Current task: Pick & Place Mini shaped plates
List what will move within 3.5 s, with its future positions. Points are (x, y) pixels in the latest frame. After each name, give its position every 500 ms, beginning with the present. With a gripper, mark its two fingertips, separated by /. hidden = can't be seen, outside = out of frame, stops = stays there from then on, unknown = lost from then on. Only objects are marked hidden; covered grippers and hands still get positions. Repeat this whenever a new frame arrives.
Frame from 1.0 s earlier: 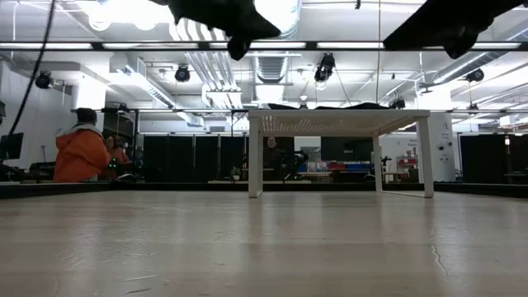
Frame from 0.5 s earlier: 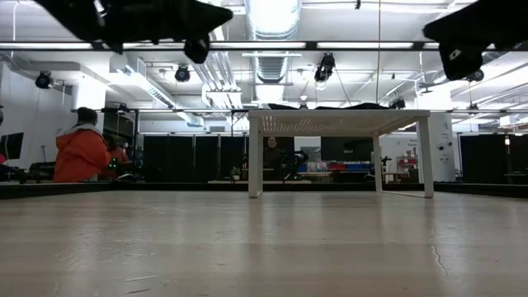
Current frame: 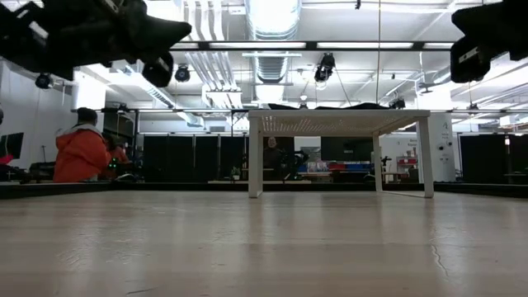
robot's left gripper: (190, 25)/(190, 25) (153, 29)/(153, 29) (123, 17)/(123, 17) (133, 34)/(133, 34) (129, 39)/(129, 39) stops
robot's right gripper: (455, 14)/(455, 14) (460, 16)/(460, 16) (480, 21)/(480, 21) (463, 48)/(463, 48) stops

